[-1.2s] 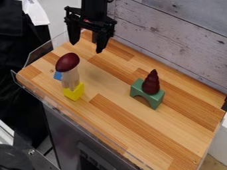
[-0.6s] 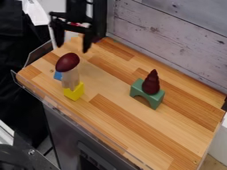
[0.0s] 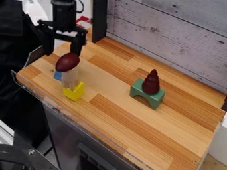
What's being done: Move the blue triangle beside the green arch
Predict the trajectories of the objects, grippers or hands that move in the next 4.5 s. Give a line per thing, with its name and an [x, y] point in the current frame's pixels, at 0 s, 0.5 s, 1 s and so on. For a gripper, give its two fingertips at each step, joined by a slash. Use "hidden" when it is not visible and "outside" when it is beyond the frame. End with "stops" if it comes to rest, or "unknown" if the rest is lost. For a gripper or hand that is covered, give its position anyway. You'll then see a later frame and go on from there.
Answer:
blue triangle block: [61, 73] [61, 73] [61, 73] [61, 73] [61, 73] [65, 57] [77, 55] [90, 60] [100, 66] [106, 73]
robot gripper: [48, 55]/[74, 60] [45, 63]/[72, 68] [48, 67]/[75, 71] [51, 71]/[78, 74] [54, 72]/[76, 74] [58, 55]/[76, 58] [70, 54]/[86, 57] [83, 58]/[98, 63] [94, 64]/[108, 70] [99, 71]/[114, 77]

